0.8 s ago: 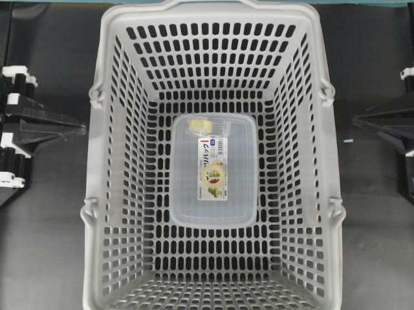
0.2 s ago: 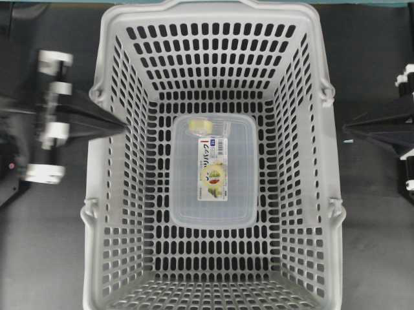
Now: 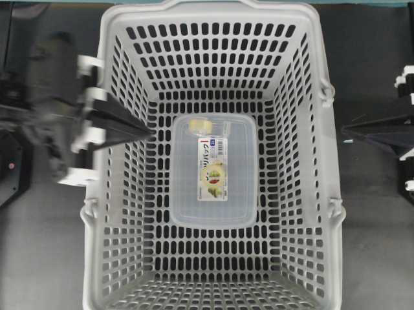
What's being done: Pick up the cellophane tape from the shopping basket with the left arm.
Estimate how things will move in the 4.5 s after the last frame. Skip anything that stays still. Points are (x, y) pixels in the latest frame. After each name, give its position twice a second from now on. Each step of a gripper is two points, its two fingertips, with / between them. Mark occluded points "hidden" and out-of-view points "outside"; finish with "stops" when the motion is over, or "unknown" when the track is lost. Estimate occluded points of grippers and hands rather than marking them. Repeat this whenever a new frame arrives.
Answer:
yellowish cellophane tape roll: (213, 175) (213, 175) (213, 175) (213, 175) (213, 175) (218, 168) (221, 149) stops
left gripper: (153, 132)/(153, 136) (191, 141)/(191, 147) (205, 146)/(205, 172) (212, 154)/(212, 185) (213, 161)/(213, 185) (216, 157)/(215, 179) (219, 136)/(218, 163) stops
right gripper: (341, 127)/(341, 131) (343, 107)/(348, 150) (346, 107)/(351, 150) (351, 106)/(356, 150) (353, 106)/(358, 150) (353, 106)/(358, 150) (355, 105)/(360, 149) (357, 106)/(363, 150) (358, 107)/(364, 152) (359, 108)/(365, 154)

